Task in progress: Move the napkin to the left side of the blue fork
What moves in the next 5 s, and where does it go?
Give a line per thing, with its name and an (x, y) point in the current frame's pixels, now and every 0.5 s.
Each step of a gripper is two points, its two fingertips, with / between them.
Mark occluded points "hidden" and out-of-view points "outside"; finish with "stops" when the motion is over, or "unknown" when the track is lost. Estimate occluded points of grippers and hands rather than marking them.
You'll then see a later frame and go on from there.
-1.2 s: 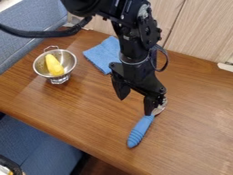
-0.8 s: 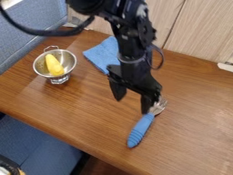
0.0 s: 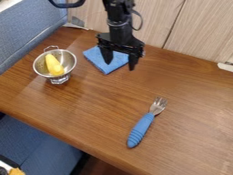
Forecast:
blue cloth napkin: (110, 55) (110, 55) (110, 55) (110, 55) (113, 60) (120, 72) (120, 86) (110, 100) (106, 107) (104, 111) (103, 113)
black robot gripper: (108, 64)/(131, 70) (100, 56)/(122, 58) (100, 54)/(121, 56) (101, 55)/(120, 57) (104, 60)/(124, 63) (111, 70)/(131, 75) (110, 84)/(131, 91) (99, 98)/(121, 106) (94, 104)/(117, 113) (92, 105)/(115, 115) (91, 96)/(116, 106)

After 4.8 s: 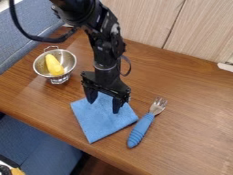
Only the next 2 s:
black robot gripper: (91, 103)/(115, 114) (91, 88)/(117, 99) stops

